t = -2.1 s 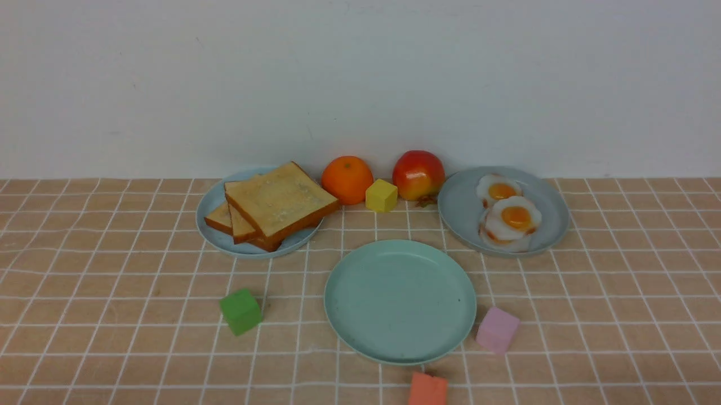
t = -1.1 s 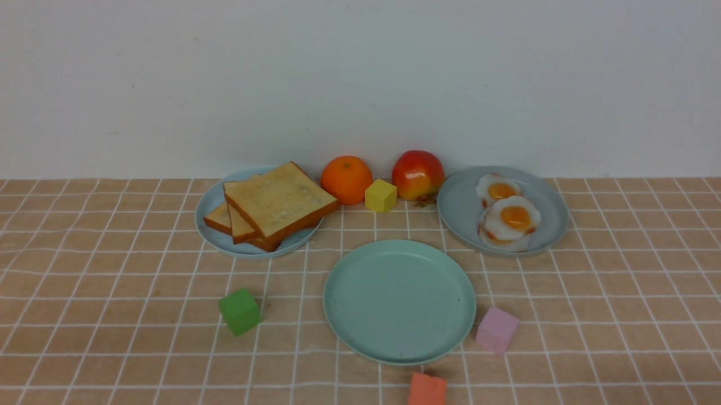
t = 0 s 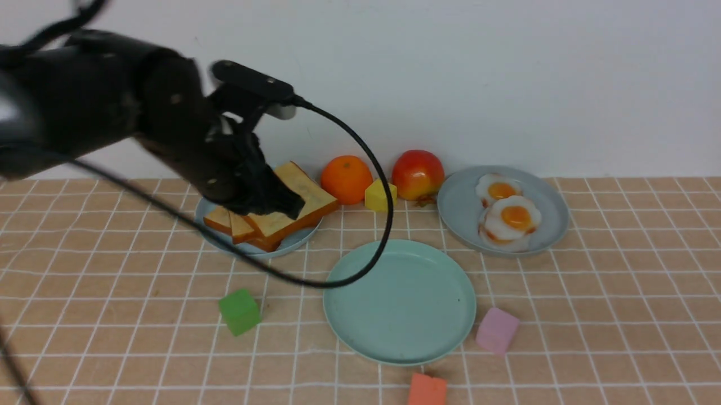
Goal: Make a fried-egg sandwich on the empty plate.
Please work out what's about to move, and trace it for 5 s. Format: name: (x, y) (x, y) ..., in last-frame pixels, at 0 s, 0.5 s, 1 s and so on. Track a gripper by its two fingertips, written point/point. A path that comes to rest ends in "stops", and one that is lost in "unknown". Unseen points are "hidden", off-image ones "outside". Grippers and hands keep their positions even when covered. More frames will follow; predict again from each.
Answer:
toast slice: (282, 202) (282, 202) (282, 200) (282, 200) (282, 200) (281, 191) (302, 200) (393, 290) (402, 300) stops
robot's left gripper: (260, 207)/(260, 207) (272, 209)/(282, 218) (271, 211)/(290, 231) (269, 206)/(290, 226) (270, 208)/(295, 233) (282, 218)/(284, 220) (317, 202)/(318, 204) (396, 310)/(397, 312) (398, 288)/(421, 318) (336, 160)/(336, 160) (197, 248)/(197, 248)
robot's right gripper: outside outside outside outside outside outside outside outside outside (575, 227)/(606, 229) (545, 200)/(569, 209)

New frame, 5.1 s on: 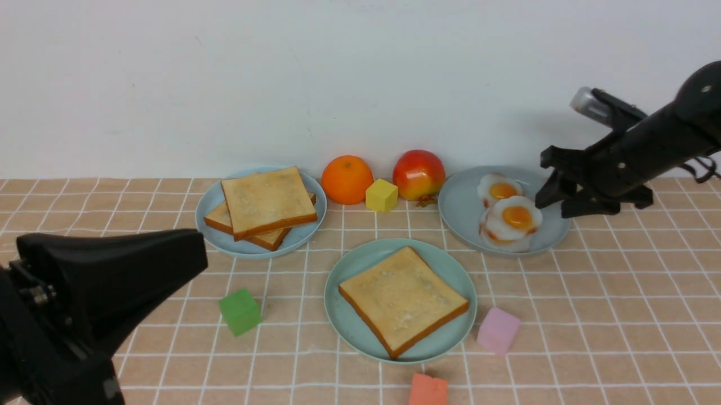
fried egg: (511, 218) (510, 219) (509, 220) (508, 220) (507, 220) (507, 209) (471, 237) (412, 274) (394, 289) (402, 299) (406, 303)
robot's left gripper: (198, 248)/(198, 248) (202, 250)/(202, 250) (203, 250)/(203, 250) (202, 250)/(203, 250) (202, 250)/(203, 251) (201, 257)/(203, 258) (183, 268)/(185, 269) (163, 279)/(166, 281) (160, 283)/(164, 285) (164, 306)/(169, 309) (249, 271)/(249, 271)
robot's right gripper: (536, 200)/(560, 210) (524, 207)/(545, 217) (519, 199)/(539, 211) (508, 203)/(537, 222) (509, 206)/(527, 218) (519, 188)/(522, 190) (497, 177)/(501, 179) (402, 253)/(406, 255) (405, 267)/(411, 271) (451, 252)/(478, 265) (633, 200)/(634, 200)

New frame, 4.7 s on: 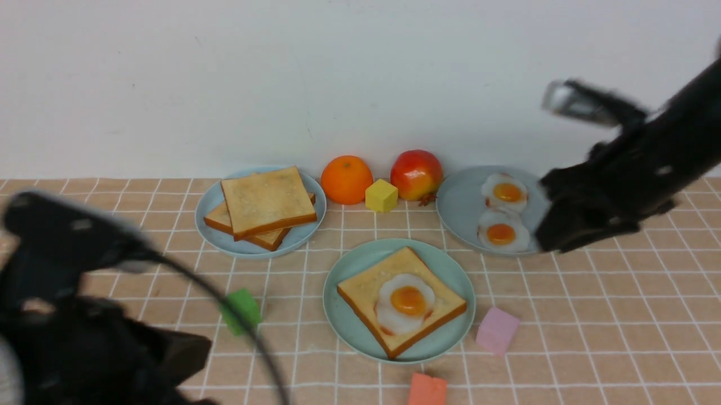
toast slice: (269, 204) (269, 204) (269, 204) (269, 204) (269, 201) (356, 232) (416, 292) (413, 294) stops
robot's left gripper: (192, 348)/(196, 350) (253, 229)/(253, 229) (238, 208)/(253, 229) (244, 218)/(259, 240) (252, 224)/(252, 225) (343, 257)/(343, 257) (409, 321)/(410, 322) (400, 323)/(407, 332) (417, 268)/(435, 281) (265, 262)/(265, 262) (150, 384)/(150, 384)
robot's right gripper: (533, 242)/(549, 243) (678, 236)/(679, 236) outside (714, 281)/(717, 280) (710, 292)/(713, 291) outside outside outside outside outside outside

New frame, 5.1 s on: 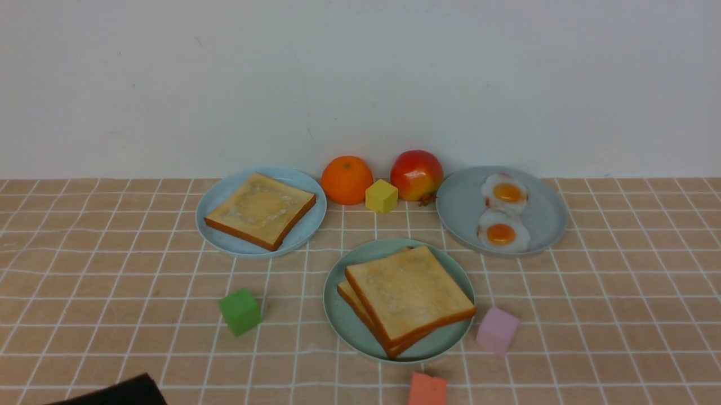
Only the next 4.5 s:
robot's left gripper: (156, 395)/(156, 395) outside outside outside outside outside outside stops

